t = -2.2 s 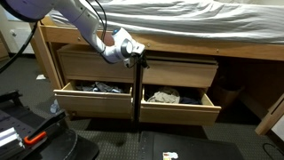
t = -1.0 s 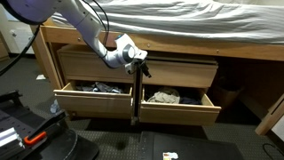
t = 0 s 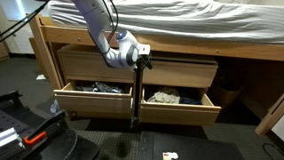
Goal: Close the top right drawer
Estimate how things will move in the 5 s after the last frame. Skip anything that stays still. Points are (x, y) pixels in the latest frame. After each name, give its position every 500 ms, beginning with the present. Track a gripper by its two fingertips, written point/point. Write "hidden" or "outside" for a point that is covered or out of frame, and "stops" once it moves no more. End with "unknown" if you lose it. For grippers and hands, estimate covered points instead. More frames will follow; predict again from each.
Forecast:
gripper: (151, 67)/(145, 61) (153, 65)/(146, 58) (154, 67)/(148, 61) (152, 74)/(146, 69) (151, 75)/(145, 70) (138, 66)/(132, 62) (143, 64)/(137, 61) (149, 63)/(145, 61) (146, 65)/(141, 64) (156, 80)/(148, 77) (159, 79)/(152, 74)

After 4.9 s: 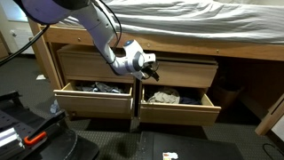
gripper: (157, 79)/(150, 75) (163, 72)/(156, 66) (161, 73)/(155, 66) (163, 65)/(159, 58) (159, 68)/(155, 63) (154, 71)/(150, 68) (168, 82)/(160, 78) (175, 87)/(165, 83) (165, 82)/(154, 80) (163, 79)/(152, 78) (152, 70)/(142, 69)

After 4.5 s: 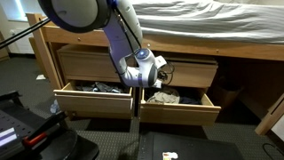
gripper: (163, 79)/(152, 78) (152, 69)/(142, 68) (155, 57)/(146, 58) (155, 56)/(146, 58) (150, 56)/(141, 59) (155, 57)/(147, 61) (154, 58)/(147, 62) (155, 62)/(146, 66) (158, 70)/(148, 74) (150, 68)/(140, 73) (137, 67)/(129, 73)

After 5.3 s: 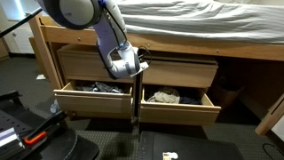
gripper: (140, 67)/(131, 72) (155, 66)/(145, 70) (153, 64)/(143, 69) (146, 57)/(137, 62) (150, 61)/(142, 67) (152, 64)/(143, 70) (152, 68)/(143, 73) (151, 71)/(142, 74) (148, 71)/(138, 76) stops

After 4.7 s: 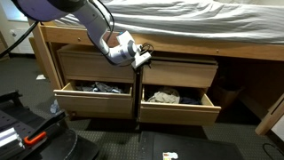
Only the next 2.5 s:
gripper: (149, 67)/(141, 74) (143, 73)/(135, 79) (154, 86)/(146, 92) (149, 81)/(142, 88) (144, 63)/(137, 71) (141, 58)/(134, 65)

